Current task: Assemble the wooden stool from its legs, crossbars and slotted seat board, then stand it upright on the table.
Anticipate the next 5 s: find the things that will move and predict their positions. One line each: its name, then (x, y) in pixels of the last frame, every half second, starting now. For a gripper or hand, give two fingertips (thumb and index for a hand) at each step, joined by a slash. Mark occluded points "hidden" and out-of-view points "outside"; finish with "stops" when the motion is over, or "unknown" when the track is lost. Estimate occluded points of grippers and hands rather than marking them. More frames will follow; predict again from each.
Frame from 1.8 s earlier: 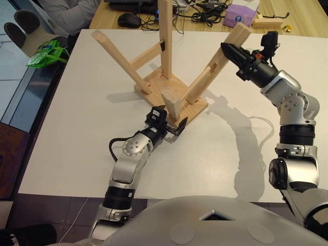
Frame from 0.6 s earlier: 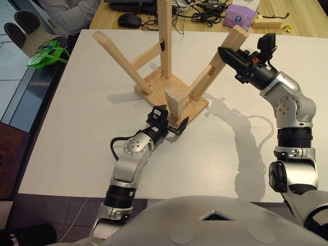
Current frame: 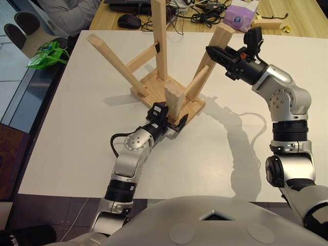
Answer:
wooden stool: (165, 72) (165, 73) (165, 73) (165, 72) (167, 72) (167, 72) (167, 71) (173, 69) (173, 69) (176, 68) (180, 65)
left gripper: (166, 103)/(188, 114) (165, 103)/(187, 114) (165, 103)/(187, 114) (165, 102)/(187, 113) (167, 100)/(189, 112) (167, 100)/(189, 111) (168, 99)/(190, 110) (170, 102)/(193, 112) stops
right gripper: (206, 47)/(213, 47) (203, 50)/(211, 48) (202, 51)/(210, 49) (202, 51)/(211, 48) (199, 36)/(212, 30) outside (186, 31)/(197, 25) (198, 75)/(204, 72) (197, 80)/(202, 77) (197, 74)/(203, 70) (199, 60)/(204, 56)

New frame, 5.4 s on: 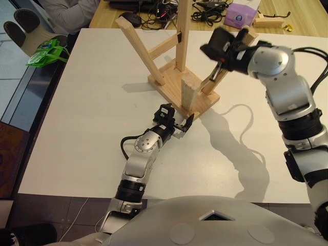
black computer mouse: (130, 20) (130, 20) (130, 20) (130, 20) (130, 20) hidden (116, 12) hidden hidden (115, 14) (114, 14)
left gripper: (172, 104)/(194, 114) (172, 104)/(194, 115) (173, 104)/(195, 114) (163, 97)/(187, 107) (153, 90)/(179, 100) outside (195, 0)/(237, 34) outside outside (60, 8)/(111, 0) (60, 10)/(109, 0)
right gripper: (200, 48)/(206, 45) (190, 57)/(195, 55) (187, 40)/(193, 40) outside outside outside outside outside outside (196, 111)/(206, 91) (191, 103)/(201, 89)
person's hand: outside outside outside outside outside outside (111, 2)/(119, 3) outside outside (113, 5)/(121, 9) (112, 5)/(121, 10)

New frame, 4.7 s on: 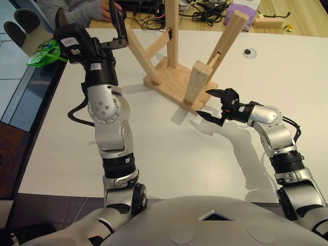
wooden stool: (179, 58) (179, 58) (195, 61) (220, 76) (226, 80) (226, 80) (232, 83) (241, 86) stops
left gripper: (60, 8)/(111, 0) (59, 11)/(107, 0) (18, 2)/(75, 0) outside outside (153, 96)/(163, 100) (178, 108)/(181, 112) (182, 120)/(183, 122) (178, 124)/(179, 125) (186, 132)/(187, 133) (188, 127)/(189, 129)
right gripper: (196, 111)/(206, 91) (188, 97)/(197, 88) (205, 100)/(212, 93) (229, 121)/(237, 113) (243, 131)/(248, 121) (250, 128)/(252, 123) (254, 122)/(255, 120) (265, 120)/(266, 118) (268, 120)/(268, 118) (262, 124)/(263, 122) (262, 126)/(262, 124)

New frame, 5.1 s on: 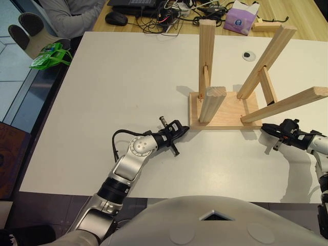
wooden stool: (241, 86) (242, 85) (241, 85) (241, 76) (239, 68) (234, 68) (229, 72) (230, 74) (232, 74) (230, 74) (229, 70)
left gripper: (188, 127)/(189, 128) (188, 124)/(189, 126) (186, 124)/(187, 125) (183, 117)/(184, 119) (181, 108)/(182, 110) (178, 94)/(179, 96) (176, 85)/(177, 87) (171, 96)/(172, 98) (177, 105)/(178, 107) (182, 107)/(183, 109) (178, 104)/(179, 106)
right gripper: (261, 126)/(262, 124) (261, 126)/(262, 124) (260, 127)/(260, 125) (260, 125)/(261, 123) (263, 120)/(263, 118) (266, 111)/(266, 109) (267, 105)/(268, 103) (266, 112)/(267, 111) (259, 118)/(260, 116) (254, 117)/(255, 115) (255, 115)/(256, 113)

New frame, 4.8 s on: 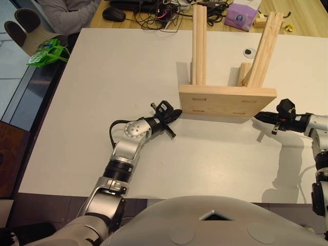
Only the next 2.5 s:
wooden stool: (228, 74) (231, 63) (229, 53) (225, 37) (270, 54) (271, 50)
left gripper: (181, 110)/(182, 112) (174, 96)/(175, 98) (166, 81)/(167, 84) (159, 69)/(160, 72) (199, 42)/(200, 46) (152, 64)/(154, 65)
right gripper: (254, 116)/(255, 114) (257, 113)/(258, 111) (267, 99)/(268, 97) (273, 76)/(274, 73) (251, 90)/(252, 87) (233, 108)/(235, 106)

